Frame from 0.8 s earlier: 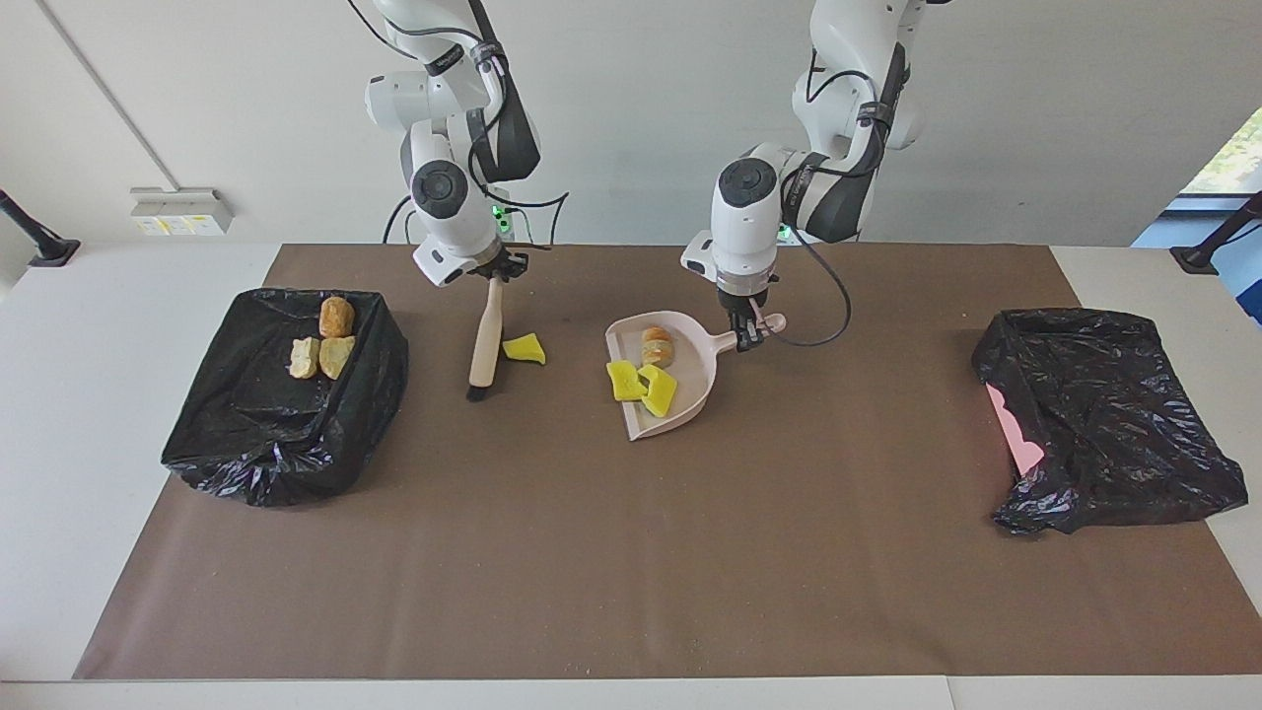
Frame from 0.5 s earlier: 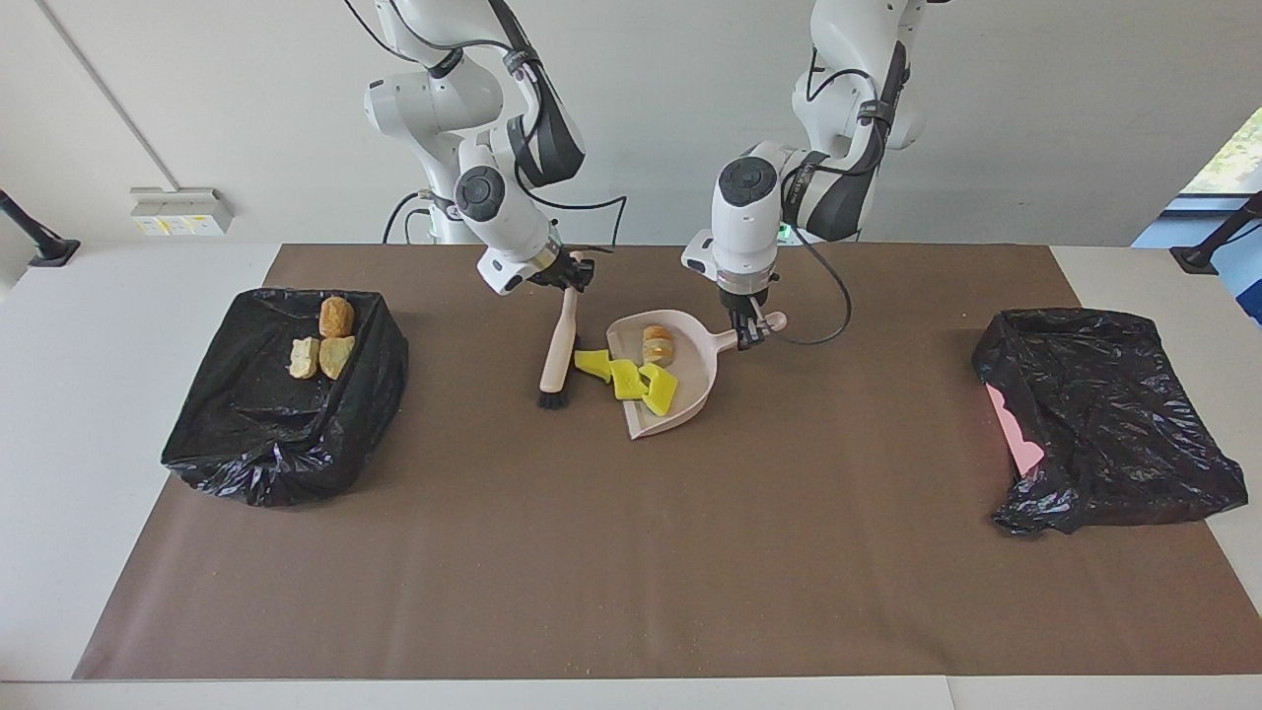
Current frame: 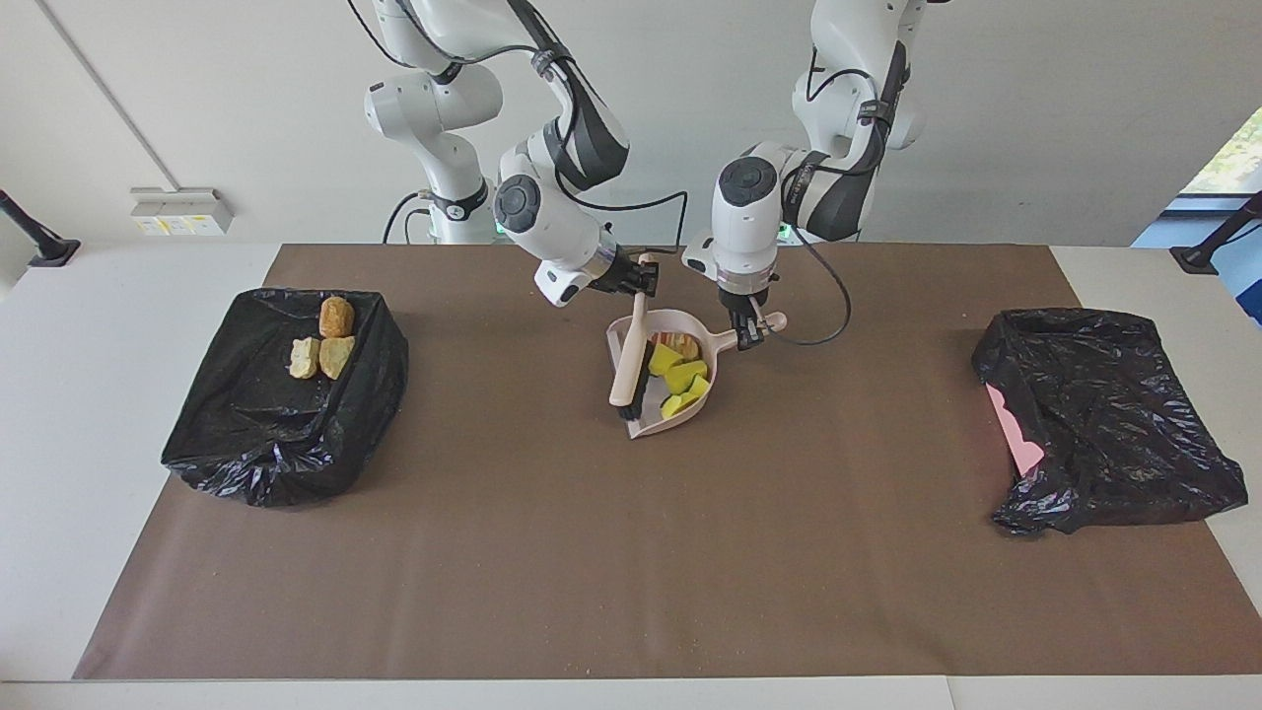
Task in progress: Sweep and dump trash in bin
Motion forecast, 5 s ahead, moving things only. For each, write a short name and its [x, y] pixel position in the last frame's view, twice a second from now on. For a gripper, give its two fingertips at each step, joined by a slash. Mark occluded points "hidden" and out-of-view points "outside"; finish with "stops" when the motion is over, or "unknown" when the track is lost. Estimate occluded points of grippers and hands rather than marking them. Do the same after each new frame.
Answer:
wooden-handled brush: [631, 353] [588, 337] [570, 314] [610, 298] [621, 292] stops
pink dustpan: [668, 367] [668, 367] [699, 369] [742, 375] [923, 373] [1051, 360] [1143, 347] [1200, 345] [1212, 340] [1193, 343] [1122, 374]
yellow sponge piece: [665, 359] [653, 359] [680, 359] [721, 365] [902, 357] [1022, 349] [1097, 347] [1100, 359] [1064, 371] stops
yellow sponge piece: [684, 375] [675, 375] [700, 379] [740, 386] [927, 385] [1053, 370] [1135, 360] [1157, 377] [1144, 404] stops
yellow sponge piece: [684, 398] [676, 400] [696, 402] [734, 412] [931, 410] [1071, 399] [1157, 389] [1164, 404] [1138, 429] [1150, 438] [1155, 444]
striped bread roll: [676, 345] [674, 345] [703, 347] [746, 355] [929, 351] [1041, 335] [1115, 322] [1118, 336] [1065, 356] [1047, 356] [1049, 357]
robot's left gripper: [739, 336]/[744, 349] [740, 336]/[745, 350] [781, 352]/[784, 366] [871, 372]/[874, 388] [1030, 352]/[1038, 369] [1181, 308]/[1197, 323] outside outside outside outside [1093, 324]/[1115, 335]
robot's right gripper: [636, 293]/[649, 292] [573, 281]/[586, 280] [566, 248]/[580, 248] [616, 245]/[629, 245] [618, 250]/[630, 250] [620, 255]/[635, 255] [612, 256]/[658, 255] [551, 306]/[604, 310] [497, 300]/[557, 309] [428, 253]/[492, 266] [319, 219]/[386, 234]

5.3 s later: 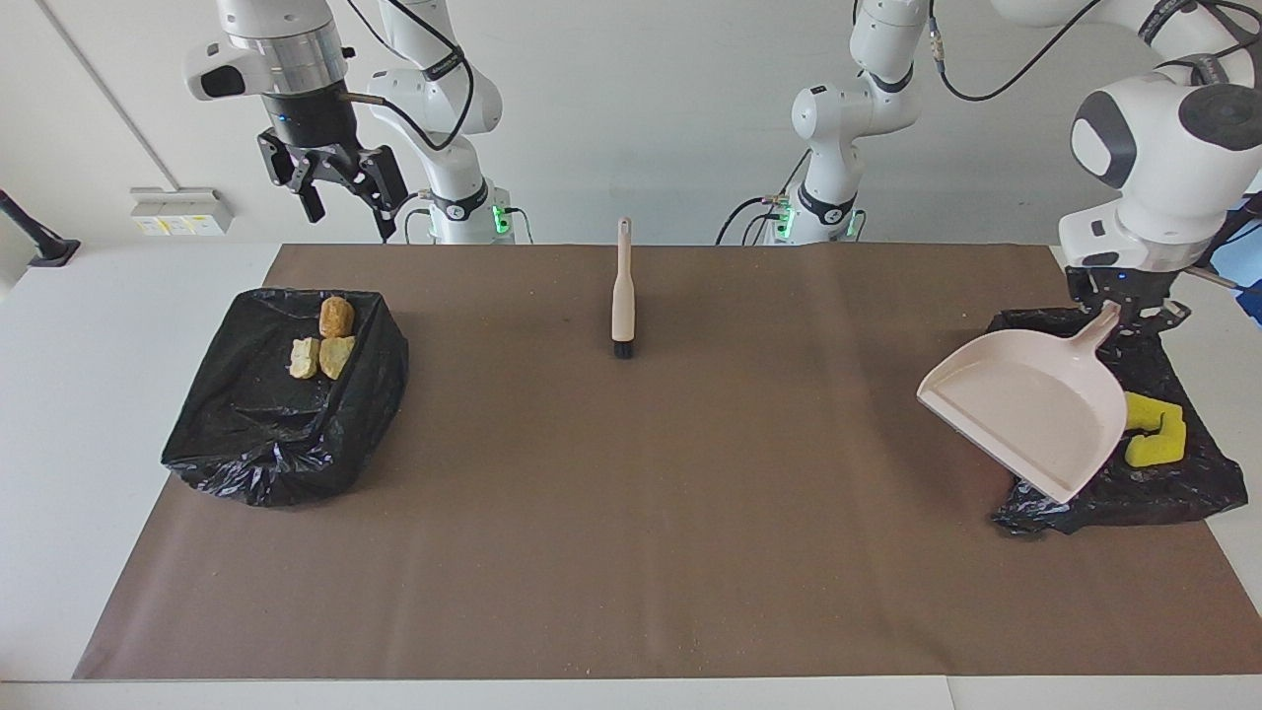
pink dustpan: [1031, 404] [848, 439] [711, 467] [672, 476] [645, 484] stops
robot's left gripper: [943, 345]/[962, 355] [775, 366]/[794, 371] [710, 381]/[728, 384] [649, 394]/[667, 395] [629, 408]/[647, 408] [627, 415]/[646, 414] [616, 413]/[656, 412] [681, 411]/[738, 405] [832, 355]/[894, 357] [927, 236]/[995, 236] [970, 221]/[1036, 217]
robot's right gripper: [231, 215]/[302, 225] [205, 214]/[274, 224] [226, 230]/[294, 238] [237, 232]/[306, 239] [251, 234]/[321, 239] [251, 234]/[321, 239] [238, 232]/[308, 239] [250, 234]/[322, 240] stops

